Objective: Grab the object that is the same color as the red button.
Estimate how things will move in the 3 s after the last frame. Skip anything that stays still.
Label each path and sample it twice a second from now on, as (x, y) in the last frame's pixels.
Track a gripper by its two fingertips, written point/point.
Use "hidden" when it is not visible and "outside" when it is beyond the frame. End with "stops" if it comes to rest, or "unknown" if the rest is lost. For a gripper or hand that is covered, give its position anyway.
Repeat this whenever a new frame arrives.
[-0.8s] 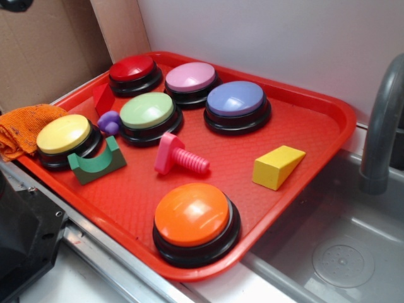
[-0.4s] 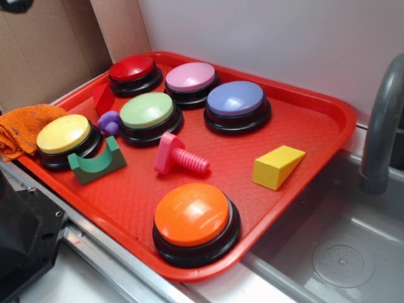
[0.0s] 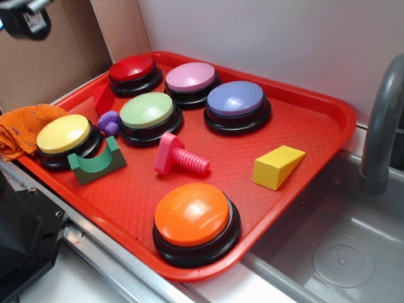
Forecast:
red triangular block: (103, 99) (103, 99) (103, 99) (103, 99) (102, 100) (98, 102) (80, 86)
robot's right gripper: outside/(36, 38) (16, 59)/(63, 56) (37, 70)/(82, 62) (61, 92)/(101, 83) (82, 104)/(120, 95) (93, 104)/(115, 99) (78, 91)/(100, 88)

